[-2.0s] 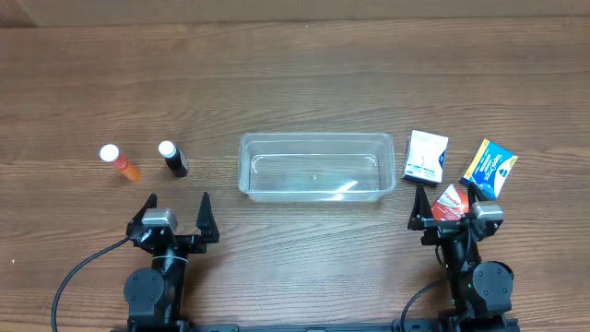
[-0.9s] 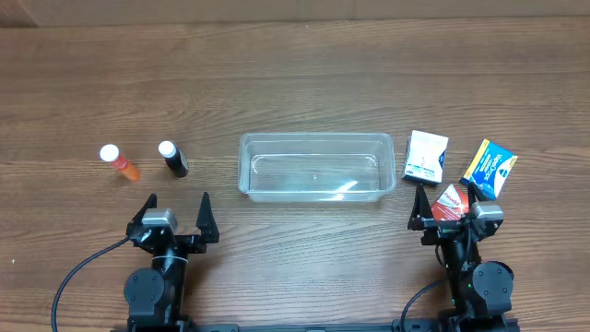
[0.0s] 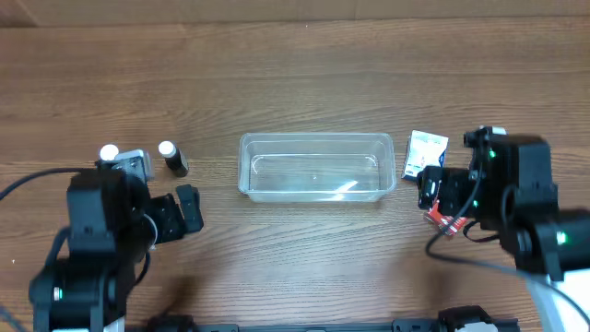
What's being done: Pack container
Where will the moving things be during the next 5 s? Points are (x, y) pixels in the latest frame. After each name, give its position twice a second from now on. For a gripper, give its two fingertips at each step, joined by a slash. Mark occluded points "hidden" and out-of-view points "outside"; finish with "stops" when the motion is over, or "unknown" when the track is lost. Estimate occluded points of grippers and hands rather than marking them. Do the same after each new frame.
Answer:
dark bottle with white cap: (173, 160) (173, 160) (173, 160) (173, 160) (230, 158) (265, 164) (260, 167) stops
orange tube with white cap: (121, 163) (121, 163) (121, 163) (121, 163) (121, 163) (121, 163) (121, 163) (121, 163) (121, 163) (138, 164) (216, 154)
robot's left gripper: (141, 202)/(194, 191) (132, 149)/(180, 128) (151, 165)/(186, 149) (162, 157)/(172, 152) (231, 133)/(245, 131) (257, 158)/(268, 158) (249, 158)/(270, 159) (65, 161)/(112, 126) (107, 173)/(140, 153) (117, 169)/(126, 164) (224, 167)/(237, 167)

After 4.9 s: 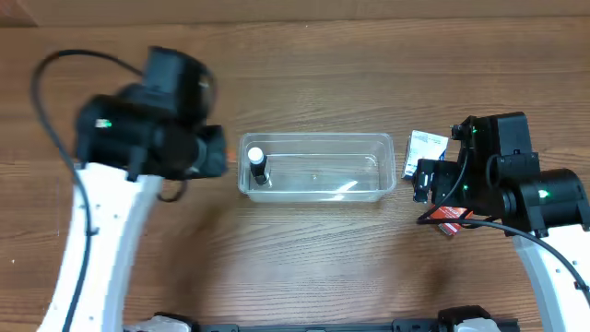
orange tube with white cap: (216, 154) hidden (257, 180) stops
white box: (425, 158) (425, 158) (425, 158) (425, 158) (425, 158) (425, 158) (426, 160) (388, 134) (372, 159) (364, 169) (360, 170)
robot's left gripper: (200, 162)/(213, 161) (241, 182)/(252, 181) (241, 181)/(267, 180) (218, 134)/(258, 129) (154, 134)/(209, 117) stops
robot's right gripper: (415, 181)/(466, 185) (415, 181)/(466, 186) (415, 182)/(466, 186) (420, 159)/(473, 165) (424, 138)/(467, 150) (410, 156)/(452, 165) (410, 164)/(441, 170) (389, 132)/(427, 132) (354, 167)/(387, 166) (344, 165)/(387, 164) (493, 118)/(536, 149)

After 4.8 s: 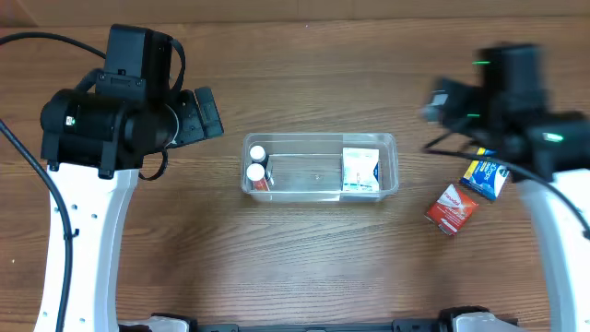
blue and yellow box: (489, 170) (489, 170) (489, 170) (485, 167) (480, 164) (480, 164) (474, 126) (401, 134) (321, 169) stops
robot's right gripper: (441, 99)/(493, 118) (472, 155)/(509, 180) (464, 164)/(500, 188) (462, 166)/(492, 187) (468, 112)/(513, 137) (456, 156)/(493, 180) (457, 169)/(484, 187) (343, 137)/(381, 138) (305, 176)/(338, 177) (335, 157)/(378, 163) (457, 178)/(494, 209)

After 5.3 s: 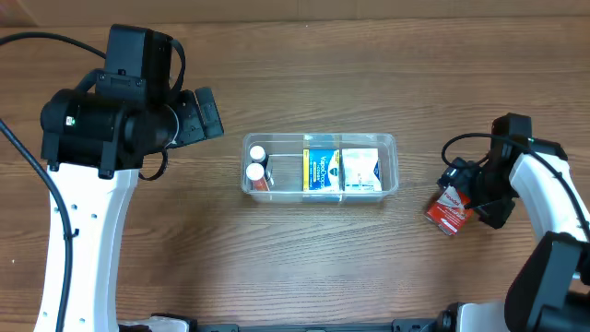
red box: (452, 209) (452, 210) (388, 169) (367, 164) stops
robot's left gripper: (154, 134)/(211, 117) (154, 134)/(211, 117) (154, 134)/(211, 117) (154, 134)/(210, 117) (143, 142)/(204, 129) (115, 253)/(175, 241) (114, 256)/(174, 244) (115, 256)/(174, 244) (115, 256)/(174, 244) (122, 215)/(179, 207) (162, 195)/(210, 197)
robot's right gripper: (442, 190)/(479, 217) (435, 207)/(459, 225) (363, 146)/(395, 149) (356, 146)/(401, 147) (425, 139)/(479, 149) (428, 203)/(478, 214) (435, 210)/(484, 218) (411, 190)/(456, 185) stops

